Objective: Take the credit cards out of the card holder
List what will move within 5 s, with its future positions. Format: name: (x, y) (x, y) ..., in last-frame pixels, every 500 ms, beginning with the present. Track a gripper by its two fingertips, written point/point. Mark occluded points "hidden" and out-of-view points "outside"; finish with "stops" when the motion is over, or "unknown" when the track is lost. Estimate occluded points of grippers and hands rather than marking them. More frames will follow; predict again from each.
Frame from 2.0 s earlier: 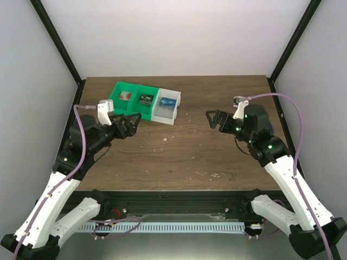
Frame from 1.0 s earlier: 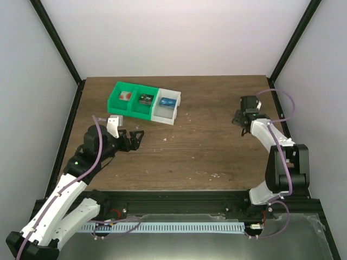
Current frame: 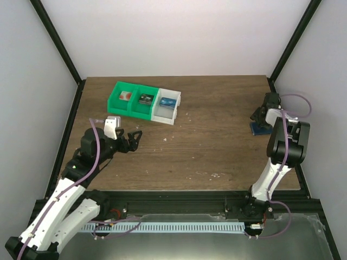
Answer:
blue card holder: (262, 128) (254, 128) (232, 132) (204, 143) (192, 151) (189, 152) (189, 152) (189, 152) (185, 154) (175, 157) (172, 158)
robot's left gripper: (124, 130)/(141, 132) (124, 130)/(141, 132) (123, 129)/(140, 131) (121, 129)/(138, 131) (120, 129)/(137, 130) (122, 130)/(139, 131) (122, 130)/(139, 132) (123, 130)/(139, 132) (136, 139)/(148, 139) (155, 148)/(164, 147) (162, 156)/(171, 155)
robot's right gripper: (257, 117)/(265, 124) (250, 117)/(259, 123) (223, 123)/(233, 126) (191, 136)/(201, 136) (177, 149)/(187, 147) (191, 148)/(199, 148) (194, 151)/(201, 153) (193, 152)/(197, 153) (190, 152)/(191, 152) (179, 155)/(180, 156) (175, 155)/(176, 155)

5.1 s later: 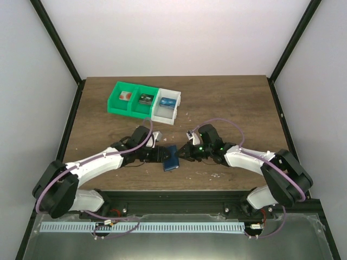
blue card holder: (171, 158) (171, 158) (171, 159) (172, 158) (173, 160) (175, 160) (177, 160) (177, 160) (179, 163) stops
robot's left gripper: (162, 156)/(170, 156) (164, 157)/(169, 157) (163, 157)/(168, 157) (161, 158)/(165, 159) (156, 161)/(161, 162) (160, 158)/(170, 158) (160, 157)/(172, 157) (163, 159)/(173, 160) (166, 163)/(166, 163) (171, 159)/(171, 159) (169, 160)/(169, 160)
robot's right gripper: (175, 155)/(176, 155) (175, 155)/(175, 155) (175, 155)/(175, 155) (176, 155)/(176, 155) (178, 157)/(179, 157) (180, 158)/(181, 159) (181, 158)/(183, 159) (182, 159)/(183, 159) (183, 159)/(189, 159) (180, 157)/(192, 158) (182, 157)/(193, 157)

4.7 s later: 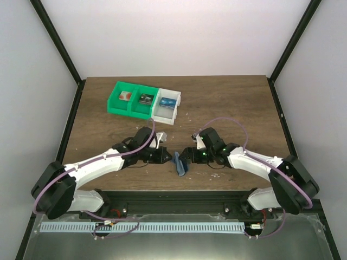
robot's left gripper: (172, 158)/(172, 158) (167, 162)/(167, 162) (161, 164)/(161, 164) (155, 154)/(161, 153) (151, 157)/(158, 156) (153, 157)/(161, 156) (155, 159)/(159, 158) (159, 157)/(159, 157) stops
robot's right gripper: (179, 158)/(192, 158) (186, 155)/(193, 155) (195, 160)/(196, 160) (193, 158)/(193, 158) (191, 150)/(197, 151) (168, 152)/(175, 152) (170, 160)/(177, 159) (169, 161)/(180, 160) (170, 161)/(181, 160) (174, 160)/(186, 159) (178, 161)/(191, 159)

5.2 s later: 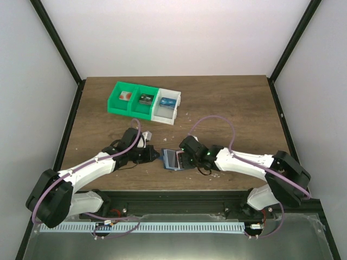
robot's left gripper: (159, 155)/(159, 155) (154, 154)/(161, 153) (167, 156)/(172, 154) (168, 159)/(173, 157) (169, 159)/(174, 157) (170, 158)/(174, 156) (171, 159)/(175, 157) (170, 159)/(175, 157) (173, 158)/(177, 156) (175, 157)/(175, 157) (173, 157)/(173, 157)
robot's right gripper: (179, 160)/(193, 158) (183, 157)/(190, 156) (183, 156)/(186, 156) (188, 165)/(189, 165) (187, 163)/(188, 163) (182, 156)/(185, 156) (183, 158)/(185, 158) (184, 160)/(187, 160) (184, 161)/(185, 161) stops

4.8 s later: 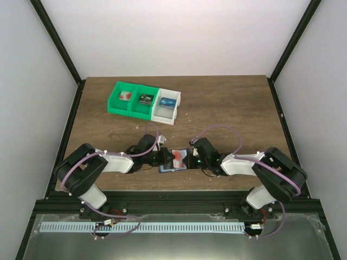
red and white credit card: (178, 159) (171, 158) (172, 162) (174, 166) (175, 168) (176, 168) (173, 160) (169, 136) (166, 124) (165, 122) (148, 109)
robot's left gripper: (175, 157)/(175, 157) (168, 155)/(168, 155) (167, 157)/(167, 157) (171, 163)/(171, 163) (172, 165)/(172, 165) (172, 165)/(172, 165) (161, 145)/(164, 146) (156, 138)/(158, 135) (159, 135)/(159, 132) (160, 131)/(160, 131) (144, 117)/(144, 117)
robot's right gripper: (183, 161)/(185, 161) (184, 161)/(185, 161) (178, 152)/(182, 150) (179, 153)/(183, 150) (178, 159)/(179, 158) (178, 160)/(179, 159) (178, 152)/(178, 152) (176, 129)/(176, 129) (176, 119)/(176, 119) (175, 120)/(175, 121) (178, 128)/(182, 129)

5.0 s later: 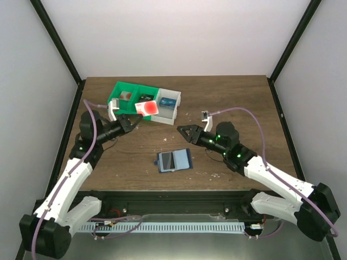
red and white credit card: (147, 108) (131, 111) (130, 124) (130, 126) (128, 125) (122, 121) stops
green and white compartment tray: (144, 103) (144, 103) (144, 103) (144, 105) (143, 113) (144, 119) stops
robot's left gripper: (142, 116)/(142, 116) (128, 117)/(128, 117) (127, 130)/(127, 130) (127, 131)/(127, 131) (125, 128)/(125, 128) (120, 125)/(120, 125) (115, 121)/(115, 121) (116, 123)/(116, 123) (118, 121)/(118, 121) (119, 120)/(119, 120) (117, 119)/(119, 117)
robot's right gripper: (178, 127)/(183, 129) (176, 114)/(186, 118) (171, 109)/(181, 112) (173, 111)/(178, 111) (177, 114)/(180, 114) (177, 118)/(181, 118) (173, 112)/(186, 111) (179, 122)/(193, 121) (182, 120)/(196, 119) stops

